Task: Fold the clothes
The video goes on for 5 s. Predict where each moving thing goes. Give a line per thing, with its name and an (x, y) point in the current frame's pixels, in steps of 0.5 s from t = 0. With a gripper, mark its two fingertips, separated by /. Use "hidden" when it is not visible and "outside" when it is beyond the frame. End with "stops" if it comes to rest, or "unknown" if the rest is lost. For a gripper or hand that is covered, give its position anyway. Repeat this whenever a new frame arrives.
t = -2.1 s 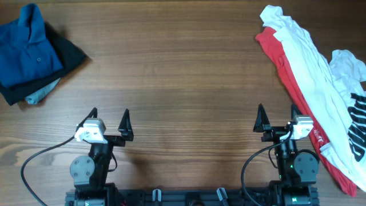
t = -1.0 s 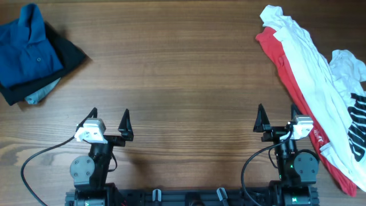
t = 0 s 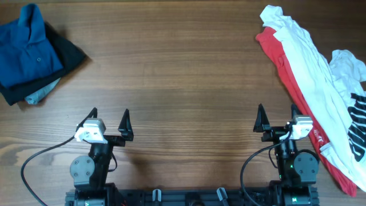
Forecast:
robot's left gripper: (95, 110)/(125, 110) (95, 110)/(125, 110) (96, 111)/(124, 110) (93, 102)/(122, 98) (95, 102)/(123, 95) (95, 101)/(124, 94) (95, 96)/(123, 90) stops
robot's right gripper: (262, 105)/(292, 105) (261, 106)/(293, 104) (262, 105)/(292, 104) (266, 85)/(298, 85) (288, 84)/(317, 97) (337, 105)/(353, 133) (346, 84)/outside (361, 52)/outside (340, 54)/(353, 75) (330, 53)/(342, 72) (339, 70)/(339, 70)

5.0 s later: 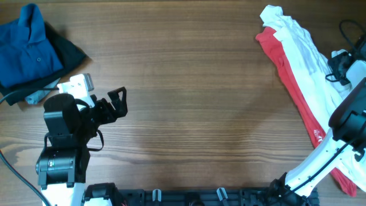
white Puma T-shirt: (328, 95) (329, 93) (300, 86) (255, 92) (238, 96) (238, 96) (238, 96) (238, 96) (238, 96) (238, 96) (236, 94)
robot's left gripper: (95, 96)/(123, 90) (95, 96)/(123, 90) (95, 96)/(123, 90) (96, 96)/(124, 89) (111, 88)/(137, 84) (148, 82)/(169, 79) (161, 81)/(167, 80) (140, 57)/(140, 57) (116, 59)/(132, 51) (153, 82)/(170, 76) (158, 68)/(158, 68)
robot's right gripper: (339, 70)/(339, 70) (347, 65)/(347, 65) (292, 26)/(292, 26) (192, 66)/(207, 63) (255, 67)/(277, 75) (275, 72)/(297, 82) (274, 74)/(297, 84) (276, 74)/(298, 84) (291, 74)/(314, 87) stops

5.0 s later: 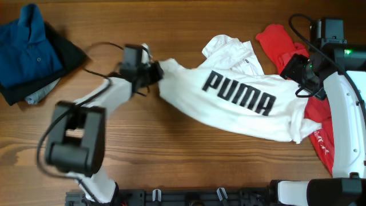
white Puma T-shirt: (236, 94) (157, 70) (136, 68) (136, 68) (136, 68) (136, 68) (136, 68) (136, 68) (136, 68) (134, 67) (130, 65)
red shirt: (311, 104) (311, 104) (311, 104) (311, 104) (311, 104) (312, 103) (328, 108) (343, 112) stops
robot's left gripper: (158, 68)/(158, 68) (81, 49)/(102, 33) (116, 94)/(141, 84) (131, 108)/(159, 106) (136, 110)/(163, 110) (135, 110)/(162, 110) (135, 112)/(162, 112) (133, 108)/(157, 108) (143, 94)/(166, 99) (159, 100)/(177, 107) (162, 103)/(163, 103)
robot's right gripper: (289, 75)/(312, 89) (289, 74)/(312, 88) (286, 73)/(313, 87) (277, 76)/(277, 76) (273, 72)/(273, 72) (286, 71)/(286, 71) (329, 76)/(329, 76) (318, 53)/(320, 55) (298, 48)/(300, 49) (298, 51)/(300, 52) (295, 51)/(297, 52)

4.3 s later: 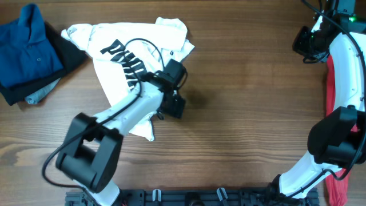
white Puma T-shirt: (136, 68) (132, 65) (128, 63) (124, 61) (122, 62) (122, 62) (122, 62) (158, 64) (205, 67) (217, 67) (217, 66)
robot's left gripper: (153, 99)/(175, 107) (168, 101)/(170, 102) (138, 86)/(138, 86) (57, 92)/(57, 92) (47, 100)/(48, 100) (50, 100)/(50, 100) (50, 100)/(51, 100) (47, 78)/(47, 78) (85, 86)/(85, 86) (142, 98)/(155, 94) (175, 113)/(190, 113)
robot's right gripper: (298, 50)/(300, 51) (298, 51)/(300, 52) (278, 53)/(281, 54) (215, 51)/(220, 51) (171, 64)/(183, 62) (167, 57)/(178, 58) (174, 60)/(175, 60) (234, 28)/(235, 28) (273, 56)/(273, 56) (293, 62)/(293, 62) (304, 63)/(304, 63)

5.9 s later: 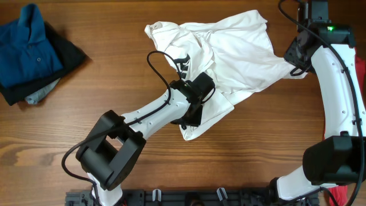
white Puma T-shirt: (217, 66) (217, 68) (216, 60) (218, 59) (219, 58) (219, 58) (219, 58) (219, 59) (215, 68) (217, 70) (218, 70)
robot's left gripper: (179, 116)/(191, 117) (173, 112)/(173, 112) (102, 94)/(116, 85) (138, 93)/(151, 85) (150, 97)/(163, 86) (143, 100)/(156, 88) (147, 98)/(150, 94) (146, 97)/(146, 97) (103, 99)/(103, 99) (117, 113)/(130, 100) (130, 116)/(144, 104)
robot's right gripper: (304, 63)/(304, 63) (304, 63)/(304, 63) (303, 65)/(303, 65) (303, 65)/(303, 65) (303, 66)/(303, 66) (303, 66)/(303, 66) (303, 66)/(303, 66) (303, 68)/(303, 68) (300, 86)/(302, 86) stops

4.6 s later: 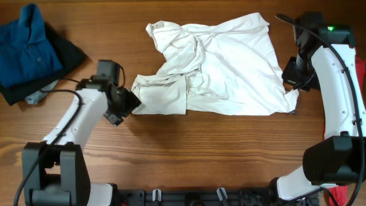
white Puma T-shirt: (218, 70) (218, 70) (218, 70) (211, 74) (206, 77) (206, 77) (206, 77) (206, 77) (206, 77) (184, 78) (161, 80)
robot's left gripper: (122, 116)/(135, 103) (130, 115)/(143, 103) (137, 106)/(137, 106) (104, 102)/(104, 102) (103, 112)/(103, 112) (102, 113)/(102, 113) (103, 117)/(104, 116) (103, 116)/(103, 116) (103, 116)/(103, 116) (103, 116)/(103, 116) (93, 82)/(93, 82)
robot's right gripper: (300, 88)/(300, 88) (300, 88)/(300, 88) (300, 87)/(300, 87) (293, 91)/(296, 92) (267, 130)/(271, 132) (259, 122)/(264, 126) (260, 126)/(265, 131) (267, 125)/(271, 130) (265, 123)/(270, 131) (267, 119)/(267, 119) (287, 87)/(287, 87)

